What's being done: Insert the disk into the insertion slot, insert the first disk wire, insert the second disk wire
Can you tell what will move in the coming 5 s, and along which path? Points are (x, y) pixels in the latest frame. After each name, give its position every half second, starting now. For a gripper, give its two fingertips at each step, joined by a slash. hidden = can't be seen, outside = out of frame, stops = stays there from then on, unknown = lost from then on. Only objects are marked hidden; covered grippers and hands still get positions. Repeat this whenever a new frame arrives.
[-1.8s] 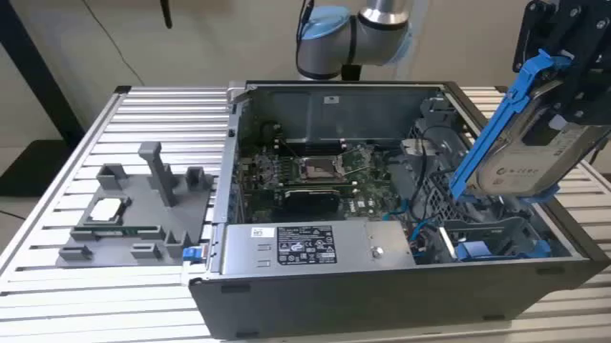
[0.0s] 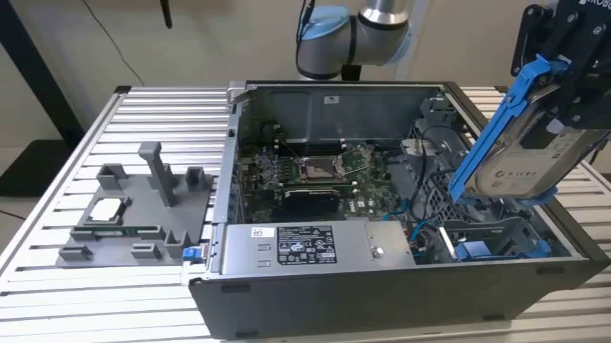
hard disk in blue caddy: (536, 136) (535, 138) (534, 141) (532, 144) (531, 147) (529, 151) (528, 154) (527, 158) (526, 159) stops
gripper: (517, 131)/(531, 145) (516, 132)/(530, 147) (514, 134)/(528, 149) (513, 137)/(527, 152) (511, 140)/(524, 155) (509, 144)/(523, 159) (509, 148)/(522, 163) (509, 149)/(523, 164) stops

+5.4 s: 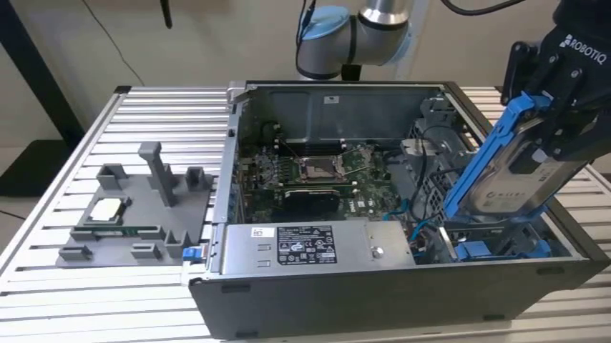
hard disk in blue caddy: (523, 164) (522, 168) (521, 173) (520, 177) (519, 181) (518, 185) (517, 188) (515, 192) (512, 197) (509, 200) (507, 204)
gripper: (506, 155)/(519, 170) (505, 158)/(518, 173) (505, 162)/(518, 177) (505, 167)/(517, 183) (503, 172)/(516, 187) (504, 176)/(516, 191) (505, 179)/(517, 194) (503, 182)/(515, 197) (500, 187)/(511, 203) (496, 193)/(507, 208) (494, 196)/(505, 211)

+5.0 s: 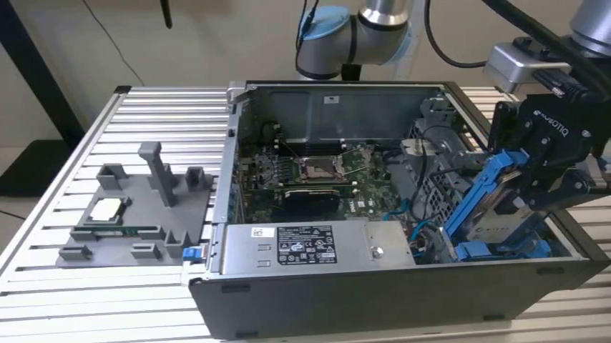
hard disk in blue caddy: (507, 204) (500, 216) (492, 228) (485, 240) (478, 252) stops
gripper: (494, 196)/(505, 211) (492, 193)/(507, 214) (495, 189)/(510, 209) (497, 184)/(512, 205) (493, 180)/(508, 200) (487, 175)/(502, 194) (483, 170)/(497, 189) stops

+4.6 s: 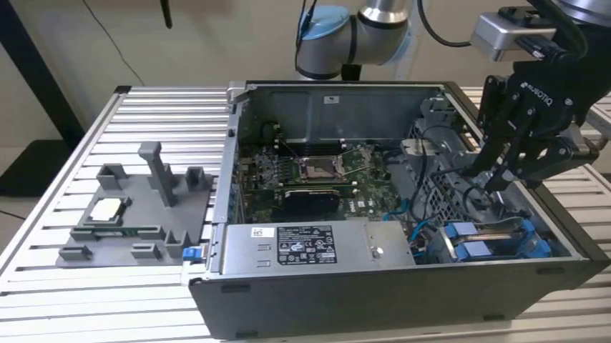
gripper: (481, 169)/(495, 188) (480, 168)/(493, 187) (480, 168)/(493, 187) (478, 166)/(491, 185) (476, 164)/(488, 183) (472, 163)/(484, 182) (470, 161)/(481, 180) (470, 161)/(481, 180) (470, 160)/(480, 179) stops

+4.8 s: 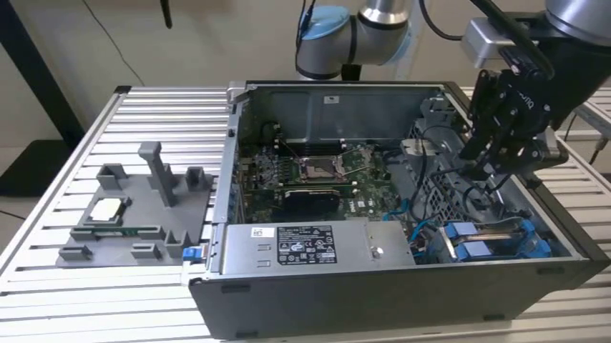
black disk wire with connector: (455, 171) (455, 171) (455, 170) (455, 170) (455, 170) (455, 170) (457, 172) (459, 176) (460, 179) (461, 183) (462, 185)
gripper: (468, 159)/(478, 178) (466, 156)/(475, 175) (469, 163)/(471, 169) (470, 164)/(473, 170) (470, 165)/(473, 171) (471, 165)/(473, 171) (472, 169)/(475, 174) (476, 176)/(480, 182) (480, 183)/(484, 188) (483, 188)/(487, 194) (485, 192)/(489, 198)

